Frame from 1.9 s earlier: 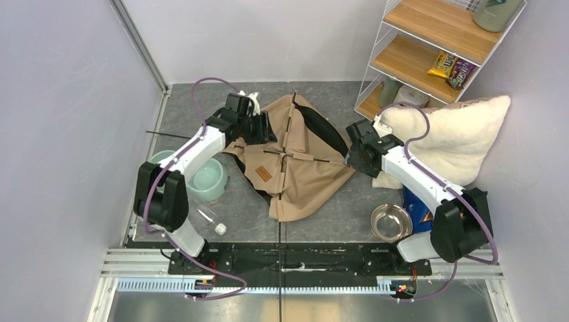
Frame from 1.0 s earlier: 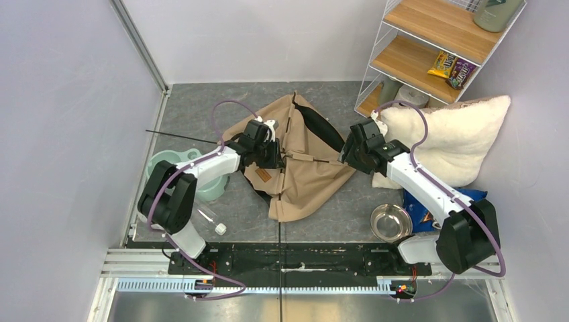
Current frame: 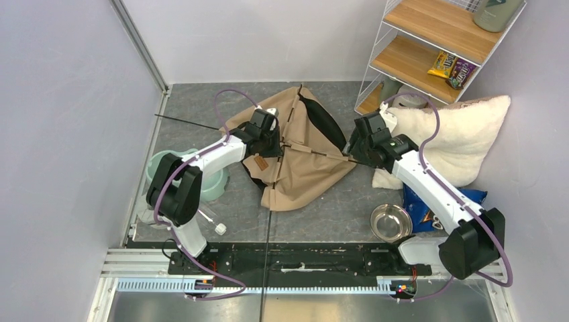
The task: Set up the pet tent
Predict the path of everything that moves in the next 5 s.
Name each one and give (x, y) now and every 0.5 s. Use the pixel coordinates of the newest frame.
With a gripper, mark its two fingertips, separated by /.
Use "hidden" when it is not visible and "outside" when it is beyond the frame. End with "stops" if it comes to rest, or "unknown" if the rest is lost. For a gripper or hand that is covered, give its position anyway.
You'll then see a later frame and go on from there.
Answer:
tan fabric pet tent with black poles: (288, 149) (281, 142) (276, 141) (276, 140) (274, 139) (275, 137) (276, 136) (281, 133) (285, 129) (287, 128) (288, 123)
robot's left gripper: (281, 154)/(281, 154) (272, 147)/(272, 147) (266, 146)/(266, 146) (266, 146)/(266, 146) (265, 144)/(265, 144) (269, 145)/(269, 145) (273, 141)/(273, 141) (275, 139)/(275, 139) (279, 132)/(279, 132) (281, 127)/(281, 127) (278, 114)/(289, 108)
robot's right gripper: (348, 151)/(363, 158) (357, 142)/(373, 151) (364, 142)/(376, 149) (398, 150)/(406, 156) (397, 146)/(410, 155) (355, 133)/(370, 141) (313, 152)/(328, 154) (284, 178)/(300, 173) (283, 200)/(295, 192) (294, 202)/(294, 202) (297, 189)/(297, 189)

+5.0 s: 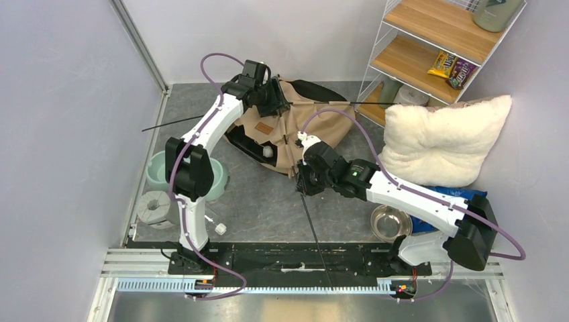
tan fabric pet tent with black poles: (288, 123) (286, 116) (284, 108) (285, 95) (285, 83) (281, 90) (280, 89) (279, 87) (280, 84) stops
robot's left gripper: (278, 113)/(289, 107) (276, 97)/(290, 90) (274, 112)/(284, 108) (262, 123)/(274, 120) (274, 163)/(284, 164) (288, 168)/(296, 171) (294, 169)/(294, 169) (296, 155)/(296, 155) (299, 150)/(299, 150) stops
robot's right gripper: (297, 188)/(297, 188) (291, 170)/(291, 170) (288, 159)/(288, 159) (288, 142)/(288, 142) (286, 126)/(286, 126) (280, 134)/(280, 134) (279, 133)/(285, 134) (295, 166)/(307, 164) (283, 190)/(293, 185) (286, 183)/(296, 177) (283, 186)/(283, 186)

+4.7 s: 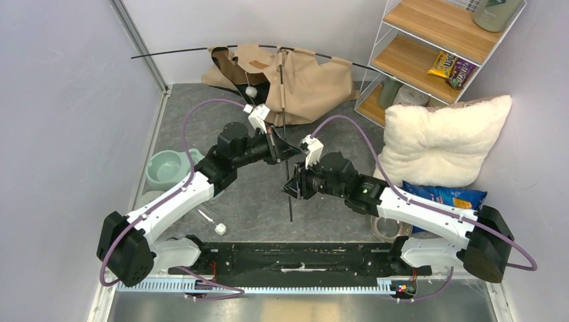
robot's left gripper: (299, 149)/(299, 149) (292, 141)/(301, 141) (268, 126)/(285, 128) (266, 129)/(285, 131) (273, 117)/(293, 121) (281, 111)/(289, 112) (279, 107)/(293, 109) (274, 107)/(285, 108) (274, 110)/(287, 112) (283, 110)/(290, 111) (285, 107)/(289, 108)
robot's right gripper: (281, 188)/(286, 186) (285, 183)/(285, 183) (286, 179)/(286, 179) (283, 176)/(283, 176) (280, 177)/(280, 177) stops

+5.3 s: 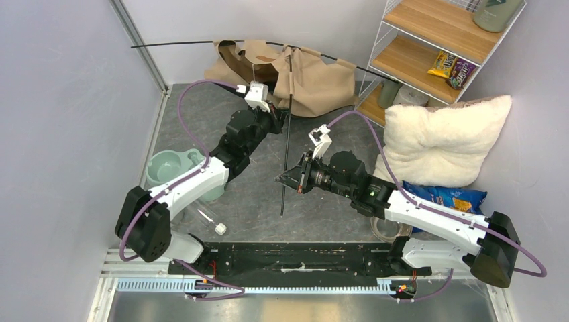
tan fabric pet tent with black poles: (282, 78) (288, 80) (292, 82) (296, 83) stops
robot's left gripper: (287, 109)/(287, 109) (287, 130)/(287, 130) (277, 141)/(277, 141) (274, 153)/(274, 153) (269, 153)/(269, 153) (268, 153)/(268, 153) (270, 156)/(270, 156) stops
robot's right gripper: (276, 177)/(276, 177) (282, 165)/(282, 165) (280, 146)/(280, 146) (274, 131)/(274, 131) (272, 127)/(272, 127) (270, 131)/(270, 131) (265, 141)/(270, 141) (266, 153)/(272, 153) (267, 153)/(267, 153) (272, 150)/(272, 150) (274, 139)/(274, 139)

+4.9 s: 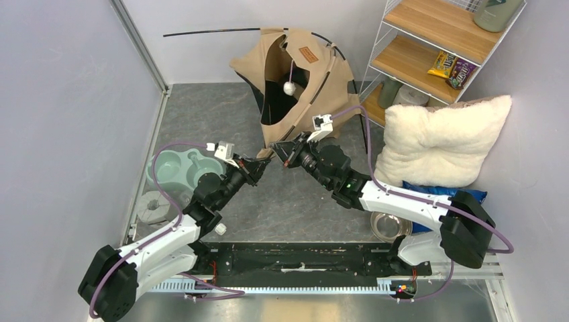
tan fabric pet tent with black poles: (297, 85) (297, 84) (297, 84) (297, 84) (297, 84) (296, 86) (296, 87) (295, 88) (294, 89) (293, 93) (297, 104)
robot's left gripper: (268, 158)/(268, 158) (265, 158)/(265, 158) (264, 158)/(264, 158) (264, 159)/(264, 159) (264, 159)/(264, 159) (265, 161)/(265, 161) (268, 160)/(268, 160) (268, 162)/(268, 162) (269, 163)/(269, 163) (252, 164)/(265, 167) (232, 157)/(250, 158)
robot's right gripper: (273, 141)/(273, 141) (273, 132)/(273, 132) (271, 129)/(271, 129) (272, 131)/(272, 131) (272, 132)/(272, 132) (273, 135)/(273, 135) (271, 136)/(271, 136) (270, 137)/(270, 137) (267, 142)/(267, 142) (261, 152)/(264, 151) (266, 166)/(287, 162)

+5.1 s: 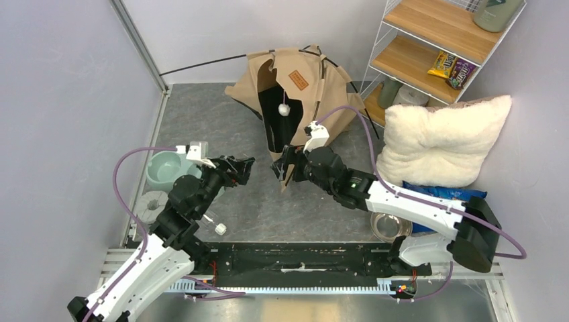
tan fabric pet tent with black poles: (298, 106) (298, 109) (297, 111) (296, 113) (284, 111) (266, 110) (270, 119) (270, 120) (270, 121) (280, 120) (286, 127)
robot's left gripper: (235, 156)/(253, 157) (262, 154)/(276, 158) (302, 141)/(315, 147) (318, 142)/(320, 143) (283, 123)/(283, 123) (252, 125)/(252, 125) (249, 134)/(249, 134) (248, 136)/(248, 136) (246, 135)/(246, 135) (245, 124)/(245, 124) (248, 126)/(248, 126)
robot's right gripper: (272, 164)/(293, 161) (300, 163)/(323, 163) (340, 155)/(365, 159) (351, 155)/(378, 159) (346, 153)/(373, 155) (328, 158)/(354, 153) (324, 163)/(343, 157) (324, 180)/(334, 177) (326, 179)/(326, 179) (330, 174)/(330, 174) (333, 174)/(333, 174)

